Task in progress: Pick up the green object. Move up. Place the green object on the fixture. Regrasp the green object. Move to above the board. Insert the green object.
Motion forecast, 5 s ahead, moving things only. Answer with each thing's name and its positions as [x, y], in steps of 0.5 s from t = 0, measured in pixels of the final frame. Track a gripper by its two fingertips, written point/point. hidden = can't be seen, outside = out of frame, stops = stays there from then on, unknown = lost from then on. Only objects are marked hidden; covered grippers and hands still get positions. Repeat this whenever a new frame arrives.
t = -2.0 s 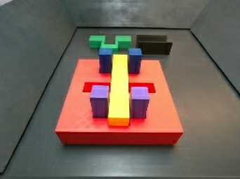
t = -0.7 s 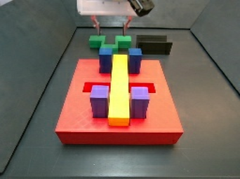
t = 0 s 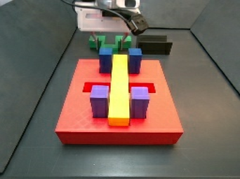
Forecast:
green bridge-shaped block: [110, 43] [109, 43] [110, 43] [108, 44] [108, 38] [111, 31] [122, 28] [135, 27] [148, 26] [154, 30] [159, 34]
gripper: [120, 48]/[98, 48] [115, 51]/[105, 51] [115, 52]/[105, 51] [113, 52]/[103, 52] [114, 51]/[104, 51] [113, 40]/[103, 40] [127, 34]/[116, 34] [141, 30]/[130, 30] [155, 27]/[144, 28] [166, 27]/[155, 28] [169, 33]/[158, 34]

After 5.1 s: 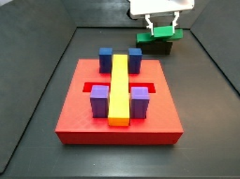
green bridge-shaped block: [160, 35] [157, 38] [157, 38] [157, 38] [157, 38] [157, 38] [157, 38] [157, 38] [157, 38] [157, 38] [155, 38]
gripper: [168, 34]/[157, 35] [174, 34]/[150, 37] [176, 27]/[151, 29] [176, 24]/[149, 25] [186, 23]/[157, 25] [186, 20]/[158, 21] [181, 21]/[155, 22] [176, 22]/[151, 24] [173, 30]/[149, 32] [170, 34]/[147, 36] [164, 39]/[150, 40]

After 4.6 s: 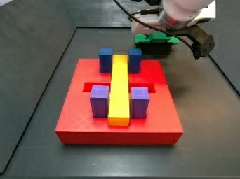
green bridge-shaped block: [157, 38] [155, 38] [154, 38] [153, 37] [155, 21] [157, 11] hidden hidden hidden hidden [128, 3]
gripper: [170, 34]/[147, 36] [162, 39]/[151, 40] [161, 39]/[150, 40] [160, 40]/[149, 41] [159, 38]/[148, 39] outside outside outside outside outside outside

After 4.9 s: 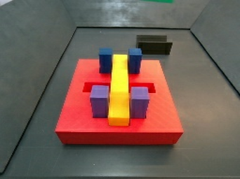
green bridge-shaped block: [129, 0] [120, 16] [112, 31] [111, 42] [120, 50] [122, 56] [120, 61] [120, 66] [121, 70] [121, 73] [121, 75]
gripper: outside outside [122, 17]/[98, 17] [125, 31]/[102, 31] [131, 39]/[109, 39] [136, 48]/[116, 48] [131, 53]/[111, 53] [130, 55]/[110, 56] [132, 62]/[113, 61] [129, 65]/[111, 65] [132, 70]/[114, 69]

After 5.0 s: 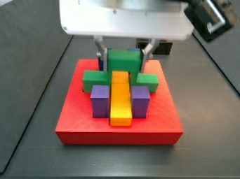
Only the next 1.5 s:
green bridge-shaped block: [121, 75] [122, 76] [122, 77] [121, 81]
gripper: [132, 70]/[114, 69] [133, 73]/[114, 72] [133, 72]/[114, 71] [132, 78]/[114, 77]

